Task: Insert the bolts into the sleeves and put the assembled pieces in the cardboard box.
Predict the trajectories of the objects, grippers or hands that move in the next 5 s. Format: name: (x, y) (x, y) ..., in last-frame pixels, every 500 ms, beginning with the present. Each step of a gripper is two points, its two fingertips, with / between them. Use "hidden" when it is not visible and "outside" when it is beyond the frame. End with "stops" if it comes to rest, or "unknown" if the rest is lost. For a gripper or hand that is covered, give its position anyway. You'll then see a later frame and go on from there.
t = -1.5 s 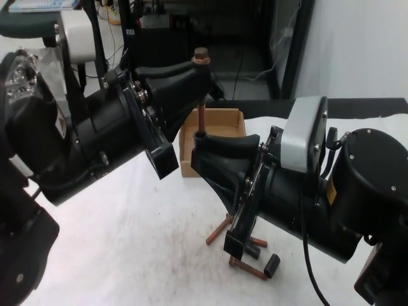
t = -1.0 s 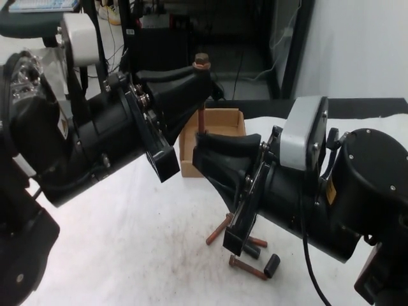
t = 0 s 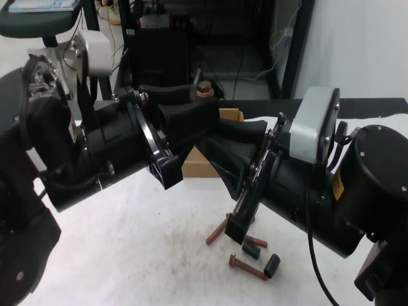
rusty bolt: (205, 122) (221, 120) (236, 118) (218, 135) (221, 148) (233, 146) (236, 145) (236, 145) hidden hidden hidden
black sleeve: hidden hidden (238, 112) (216, 129) (217, 144) (232, 141) (235, 140) (235, 140) hidden hidden hidden
bolt with black sleeve: hidden hidden (212, 150) (212, 150) (209, 151) (202, 153) (203, 153) (206, 152) hidden hidden hidden
left gripper: (193, 91)/(215, 105) (153, 80)/(179, 86) (113, 69)/(143, 66) (107, 138)/(134, 146) (107, 157)/(134, 168) (118, 163)/(150, 178) (155, 185)/(183, 191) (196, 212)/(219, 205) (209, 231)/(230, 215) (213, 226)/(233, 214) (213, 226)/(231, 223)
right gripper: (210, 124)/(199, 140) (225, 116)/(214, 130) (240, 108)/(229, 121) (219, 125)/(211, 130) (218, 130)/(204, 130) (232, 116)/(215, 109) (285, 141)/(274, 141) (348, 177)/(344, 188) (382, 221)/(381, 233) (385, 231)/(384, 244) (387, 236)/(386, 250)

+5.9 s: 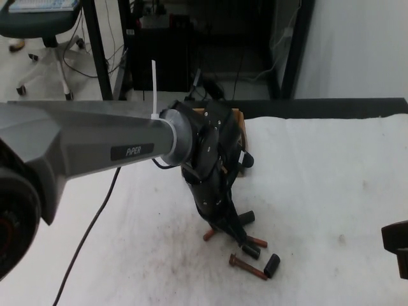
rusty bolt: (218, 226) (200, 146) (145, 209) (136, 222) (134, 227) (133, 231) (133, 232) (159, 181) (191, 116) (205, 97) (194, 72)
black sleeve: (251, 251) (251, 251) (251, 251) (251, 251) (251, 251) (251, 251) (251, 251) (247, 215) (242, 171) (213, 166) (202, 145)
left gripper: (219, 222)/(224, 224) (201, 133)/(208, 136) (147, 188)/(157, 198) (137, 201)/(148, 212) (137, 205)/(148, 217) (137, 209)/(147, 221) (136, 211)/(146, 223) (158, 158)/(170, 169) (187, 91)/(199, 101) (198, 73)/(212, 85) (185, 49)/(199, 60)
right gripper: (386, 230)/(386, 244) (347, 192)/(345, 203) (290, 215)/(284, 224) (245, 206)/(237, 223) (251, 223)/(242, 238) (256, 237)/(247, 251) (255, 242)/(247, 251) (251, 210)/(243, 220) (247, 168)/(238, 182) (218, 163)/(208, 178) (207, 144)/(195, 161)

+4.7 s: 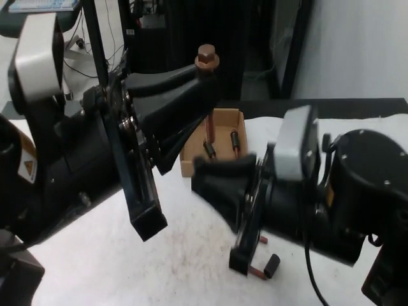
rusty bolt: (208, 94) (184, 58) (190, 66) (198, 99) (195, 96) (194, 93) (195, 96) (198, 101) (201, 117) (202, 127) (203, 145)
black sleeve: (200, 168) (204, 131) (203, 135) (203, 135) (201, 150) (200, 142) (199, 145) (200, 138) (201, 138) hidden hidden
left gripper: (201, 71)/(215, 84) (175, 34)/(189, 44) (181, 46)/(196, 55) (193, 77)/(205, 86) (189, 72)/(201, 81) (188, 70)/(201, 78) (189, 73)/(201, 81) (192, 79)/(205, 88) (194, 93)/(207, 102) (190, 99)/(216, 119) (190, 99)/(213, 118)
right gripper: (205, 164)/(194, 180) (208, 130)/(195, 148) (207, 133)/(194, 151) (208, 134)/(194, 152) (207, 148)/(194, 165) (205, 140)/(192, 158) (204, 143)/(191, 161) (205, 135)/(191, 153) stops

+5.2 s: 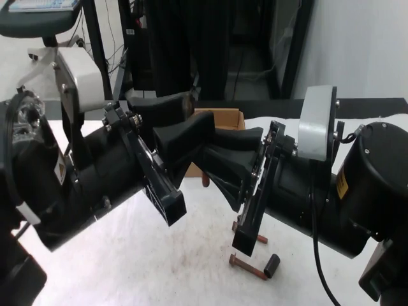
bolt with black sleeve: hidden hidden (210, 150) (210, 150) (210, 150) (206, 155) stops
rusty bolt: (203, 152) (201, 158) (222, 144) (226, 121) (211, 120) (222, 129) (225, 139) stops
black sleeve: hidden (200, 147) (219, 133) (223, 113) (209, 114) (220, 125) (223, 135) stops
left gripper: (190, 99)/(212, 117) (131, 0)/(159, 1) (92, 94)/(117, 92) (122, 229)/(156, 250) (124, 233)/(161, 261) (124, 233)/(161, 261) (126, 228)/(164, 256) (129, 225)/(166, 250) stops
right gripper: (207, 134)/(193, 152) (205, 140)/(193, 158) (223, 129)/(212, 143) (228, 112)/(218, 118) (213, 112)/(205, 117) (224, 108)/(209, 112) (233, 121)/(215, 126) (243, 156)/(228, 168) (251, 192)/(242, 215) (255, 210)/(247, 231) (254, 213)/(247, 234)

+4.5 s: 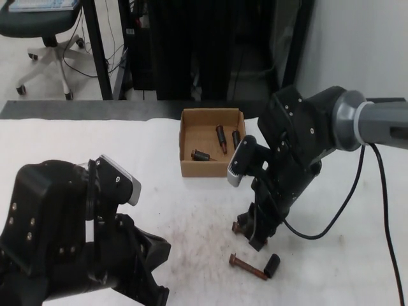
rusty bolt: (249, 233) (249, 233) (249, 233) (243, 234) (240, 232) (252, 172) (292, 148) (347, 173) (377, 195) (374, 206) (375, 205)
black sleeve: (246, 218) (245, 215) (244, 213) hidden hidden (241, 208) (241, 208) (241, 208) (241, 208) (241, 208) hidden
left gripper: (133, 224)/(168, 247) (133, 224)/(167, 247) (133, 224)/(167, 247) (133, 224)/(167, 247) (133, 224)/(167, 247) (134, 227)/(172, 255) (165, 220)/(199, 239) (213, 205)/(240, 204) (239, 202)/(261, 189) (233, 215)/(255, 205) (232, 219)/(254, 209)
right gripper: (255, 210)/(247, 231) (254, 213)/(247, 234) (254, 215)/(248, 237) (246, 219)/(237, 237) (242, 223)/(233, 234) (252, 162)/(245, 169) (290, 131)/(283, 140) (341, 152)/(336, 162) (371, 170)/(366, 183) (368, 180)/(364, 193) (368, 180)/(364, 193)

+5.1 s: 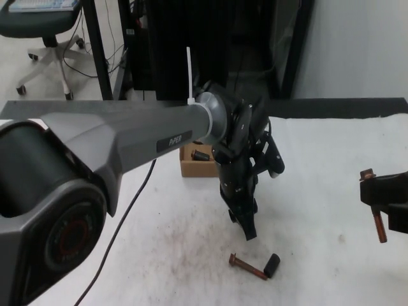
rusty bolt: (375, 205) (375, 205) (371, 163) (309, 119) (255, 82) (234, 76) (213, 69) (202, 84) (195, 96) (192, 99) (194, 92)
black sleeve: hidden hidden (233, 129) (212, 124) (195, 122) (195, 134) (195, 145) (199, 154) (199, 150) (196, 144) (194, 139)
left gripper: (233, 218)/(254, 208) (233, 210)/(251, 201) (228, 131)/(242, 128) (207, 123)/(221, 128) (190, 120)/(204, 131) (190, 131)/(203, 143) (189, 142)/(203, 156) (193, 150)/(207, 165) (192, 147)/(206, 161) (189, 141)/(204, 154) (187, 135)/(201, 149)
right gripper: (368, 180)/(364, 193) (368, 180)/(364, 193) (370, 140)/(362, 149) (311, 93)/(301, 102) (259, 54)/(248, 63) (239, 48)/(228, 58) (219, 41)/(207, 53) (207, 56)/(195, 68) (200, 68)/(187, 81) (197, 70)/(184, 84) (200, 64)/(187, 77)

